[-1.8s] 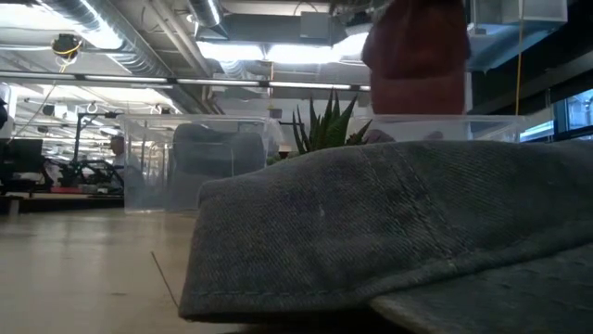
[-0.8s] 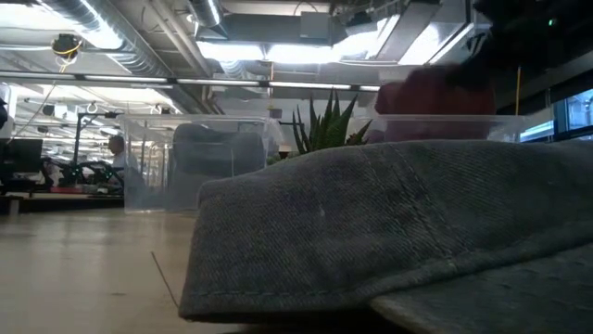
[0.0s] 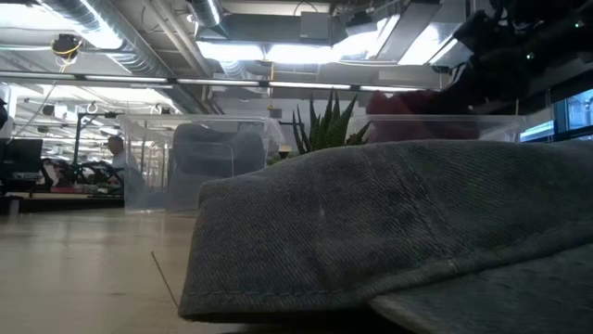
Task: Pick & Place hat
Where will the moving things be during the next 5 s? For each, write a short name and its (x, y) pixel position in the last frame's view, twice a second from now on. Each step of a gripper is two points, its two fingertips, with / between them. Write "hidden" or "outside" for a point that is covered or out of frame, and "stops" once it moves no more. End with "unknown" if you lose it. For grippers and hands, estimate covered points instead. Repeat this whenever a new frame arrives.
red baseball cap: (425, 144) (422, 150) (408, 148) (408, 157) (409, 160) stops
robot's left gripper: outside outside (242, 1)/outside (240, 5)/outside (237, 10)/(239, 5) (237, 20)/(239, 15) (246, 30)/(247, 25) stops
robot's right gripper: (424, 108)/(423, 108) (413, 121)/(413, 121) (408, 105)/(408, 105) (406, 119)/(407, 120) (406, 120)/(411, 123) (407, 119)/(419, 123) (414, 120)/(429, 120) (397, 91)/(409, 93) (407, 75)/(406, 84) (475, 139)/(484, 148) (490, 198)/(509, 198)

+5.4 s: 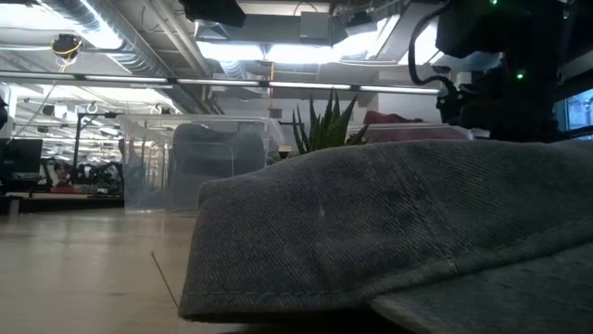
gray baseball cap: hidden (473, 116) (392, 66) (335, 35) (301, 17) (286, 16) (275, 20) (256, 40) (235, 64) (224, 98) (226, 134)
robot's left gripper: (242, 26)/(244, 21) (244, 23)/(247, 18) (255, 3)/outside outside outside outside outside outside (249, 2)/(249, 2) (243, 42)/(243, 42) (259, 94)/(259, 94)
robot's right gripper: (498, 199)/(499, 199) (457, 100)/(457, 100) (395, 8)/(395, 8) outside outside outside outside outside (397, 29)/(400, 28) (396, 37)/(400, 36) (396, 37)/(400, 36)

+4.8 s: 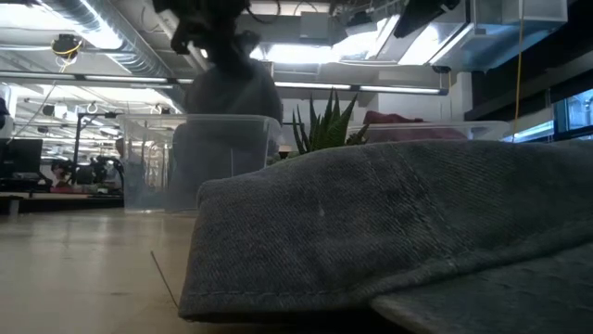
gray baseball cap: (228, 126) (222, 146) (216, 154) stops
robot's left gripper: (253, 74)/(253, 74) (257, 124)/(257, 124) (229, 136)/(229, 136) (216, 138)/(216, 138) (202, 138)/(202, 138) (214, 137)/(214, 137) (223, 135)/(222, 136) (227, 122)/(222, 124) (227, 101)/(225, 100) (253, 29)/(251, 24) (263, 32)/(261, 25)
robot's right gripper: (396, 37)/(400, 36) (398, 39)/(402, 38) (401, 41)/(404, 40) (401, 41)/(405, 40) (400, 41)/(403, 41) (401, 42)/(404, 41) (404, 44)/(407, 44) (404, 44)/(407, 44) (404, 40)/(404, 44) (415, 76)/(411, 84) (461, 110)/(456, 128)

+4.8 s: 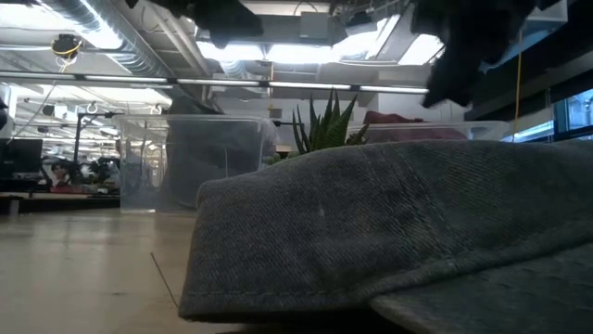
gray baseball cap: (408, 241) (408, 241) (411, 241) (423, 237) (419, 207) (398, 82) (353, 45) (334, 54) (314, 54) (301, 35) (291, 34)
robot's left gripper: (262, 32)/(260, 25) (266, 12)/(264, 4) (264, 6)/outside (264, 10)/(261, 3) (263, 11)/(260, 4) (270, 2)/outside (269, 16)/(270, 2) outside outside outside outside
robot's right gripper: (429, 89)/(424, 104) (452, 77)/(443, 118) (461, 109)/(440, 156) (465, 226)/(449, 234) (430, 177)/(429, 179) (403, 7)/(403, 8) outside (346, 7)/(346, 7) (330, 5)/(330, 5) outside outside

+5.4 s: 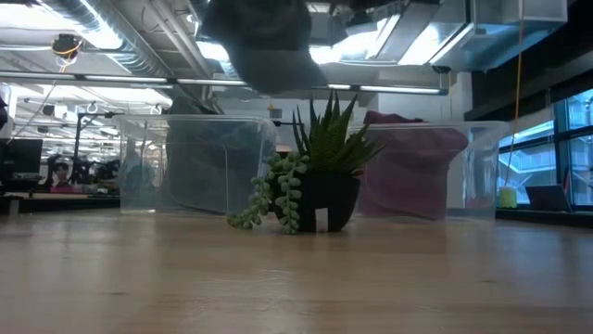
gray baseball cap: (260, 37) (236, 57) (235, 60) (235, 77) (230, 76) (228, 100) (229, 123) (226, 135) (221, 142) (219, 144) (220, 139)
robot's left gripper: outside outside (248, 9)/(248, 9) (238, 26)/(238, 26) (252, 28)/(252, 28) (247, 42)/(247, 42) (267, 90)/(267, 90) (249, 108)/(249, 108) (243, 129)/(243, 129) (242, 141)/(242, 141) (242, 113)/(242, 113)
robot's right gripper: (351, 8)/(354, 9) (363, 31)/(368, 31) (363, 31)/(368, 32) (363, 31)/(368, 33) (363, 32)/(368, 33) (365, 41)/(370, 40) (369, 46)/(374, 46) stops

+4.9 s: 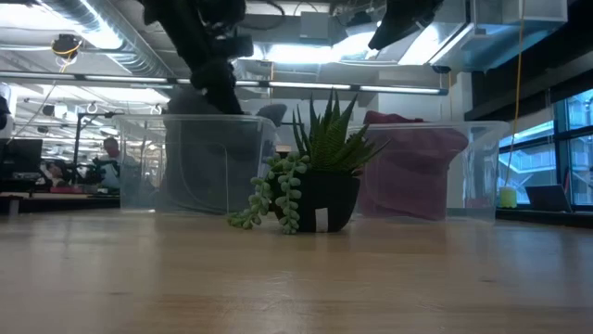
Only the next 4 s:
robot's left gripper: (242, 123)/(242, 123) (235, 100)/(235, 100) (228, 124)/(228, 125) (228, 123)/(230, 124) (232, 97)/(234, 96) (216, 55)/(217, 49) (185, 57)/(184, 50) (172, 64)/(171, 57) (164, 77)/(163, 70)
robot's right gripper: (371, 49)/(376, 48) (371, 48)/(377, 49) (373, 50)/(379, 51) (373, 51)/(379, 51) (376, 54)/(382, 54) (420, 33)/(414, 49) (473, 41)/(455, 59) (477, 58)/(460, 74) (470, 80)/(457, 94)

